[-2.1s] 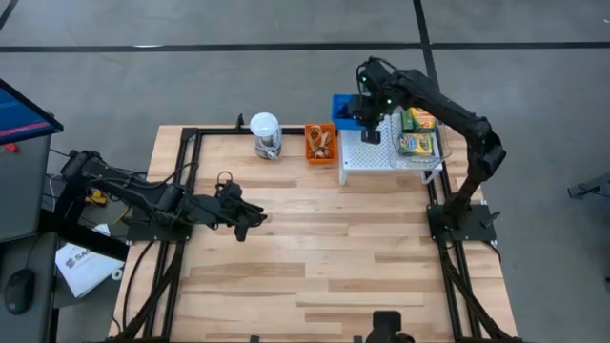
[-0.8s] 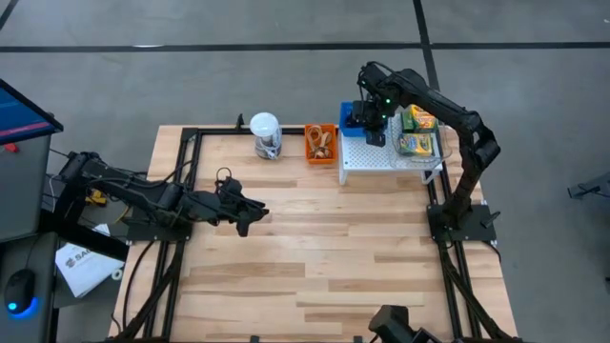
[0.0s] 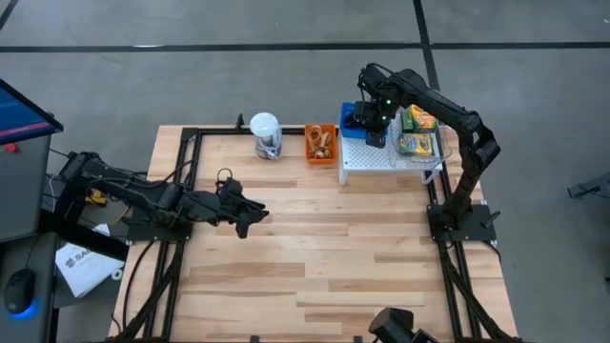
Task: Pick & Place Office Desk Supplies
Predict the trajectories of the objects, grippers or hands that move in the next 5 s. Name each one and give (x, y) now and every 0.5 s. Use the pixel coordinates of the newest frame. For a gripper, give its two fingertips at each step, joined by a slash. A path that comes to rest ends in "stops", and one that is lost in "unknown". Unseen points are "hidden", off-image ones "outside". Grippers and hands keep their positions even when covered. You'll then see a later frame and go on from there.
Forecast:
orange basket with rubber bands: (320, 144) (320, 144) (320, 144) (320, 144) (320, 144) (320, 144) (320, 144) (320, 144) (320, 144) (321, 146) (322, 159)
robot's left gripper: (266, 206)/(269, 212) (266, 207)/(269, 213) (266, 208)/(269, 214) (267, 209)/(270, 215) (267, 209)/(270, 215) (266, 217)/(268, 223) stops
robot's right gripper: (365, 138)/(366, 134) (372, 136)/(372, 133) (372, 133)/(372, 130) (363, 136)/(364, 132) (311, 168)/(311, 161) (307, 176)/(309, 161) (310, 171)/(311, 156) (313, 169)/(316, 155) (312, 171)/(314, 158) (316, 169)/(317, 163) (320, 183)/(320, 182)

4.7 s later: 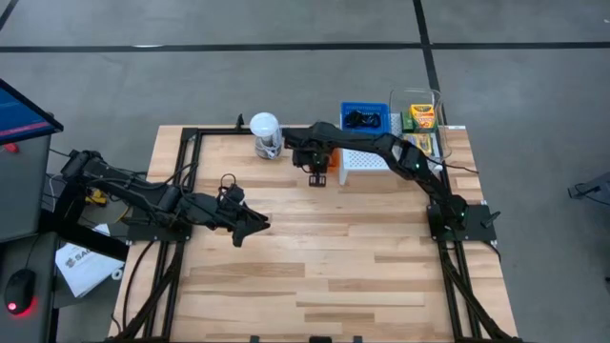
orange basket with rubber bands: (322, 147) (322, 168) (322, 189) (324, 199) (327, 206) (329, 213) (334, 202) (339, 186) (343, 166) stops
robot's left gripper: (268, 219)/(270, 225) (268, 219)/(270, 225) (265, 228)/(266, 234) (242, 254)/(243, 261) (237, 253)/(238, 260) (239, 248)/(242, 255) (250, 243)/(253, 248) (264, 259)/(267, 264) (266, 266)/(269, 272) (265, 270)/(267, 277) (264, 272)/(266, 279)
robot's right gripper: (318, 170)/(318, 169) (317, 195)/(317, 194) (309, 207)/(309, 207) (305, 203)/(305, 203) (291, 213)/(291, 213) (312, 225)/(312, 225) (323, 226)/(323, 226) (321, 186)/(321, 186) (325, 163)/(325, 163) stops

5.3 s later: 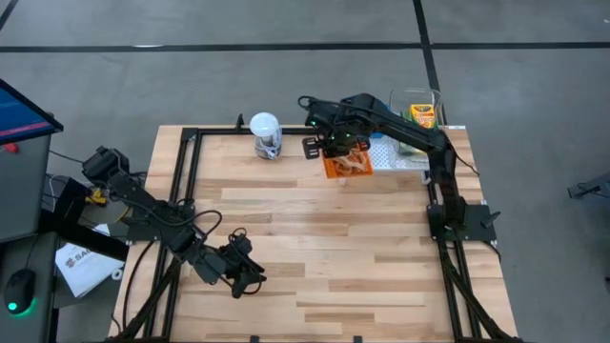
orange basket with rubber bands: (347, 158) (350, 152) (355, 155) (359, 157) (360, 158) (360, 160) (360, 160) (360, 160) (361, 159) (363, 157) (366, 153)
robot's left gripper: (264, 273)/(266, 280) (264, 273)/(266, 280) (264, 273)/(266, 280) (264, 273)/(266, 280) (264, 274)/(266, 281) (264, 274)/(266, 281) (264, 274)/(266, 280) (265, 272)/(267, 278) (264, 264)/(266, 270) stops
robot's right gripper: (328, 155)/(328, 155) (330, 149)/(331, 149) (331, 151)/(332, 151) (335, 156)/(335, 156) (335, 155)/(336, 155) (334, 154)/(338, 153) (335, 151)/(338, 150) (316, 189)/(319, 187) (331, 188)/(333, 186) (333, 181)/(335, 179) (337, 168)/(339, 166)

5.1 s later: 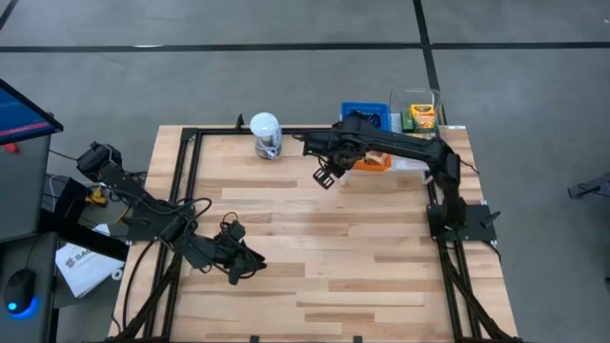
robot's left gripper: (265, 260)/(266, 266) (265, 260)/(267, 265) (265, 261)/(267, 266) (267, 258)/(269, 263) (267, 258)/(269, 264) (267, 258)/(269, 264) (265, 238)/(265, 246) (257, 213)/(257, 213) (239, 213)/(239, 213) (240, 209)/(240, 209) (244, 211)/(244, 211)
robot's right gripper: (337, 169)/(340, 166) (343, 191)/(344, 190) (376, 190)/(376, 190) (380, 176)/(380, 176) (381, 169)/(381, 169) (380, 174)/(380, 174) (353, 217)/(354, 216) (360, 224)/(360, 224) (360, 224)/(361, 224) (356, 229)/(356, 229) (303, 226)/(303, 225)

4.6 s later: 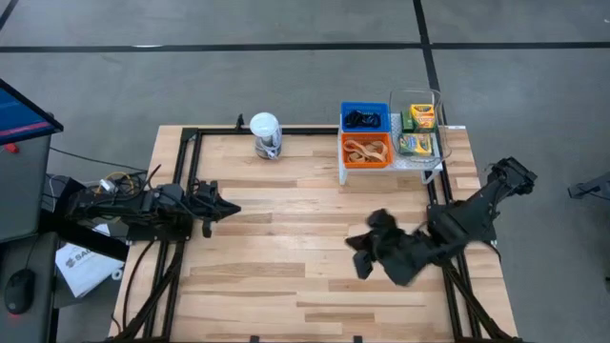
robot's right gripper: (347, 239)/(348, 239) (298, 212)/(298, 211) (373, 214)/(373, 214) (391, 209)/(391, 208) (388, 210)/(387, 209) stops

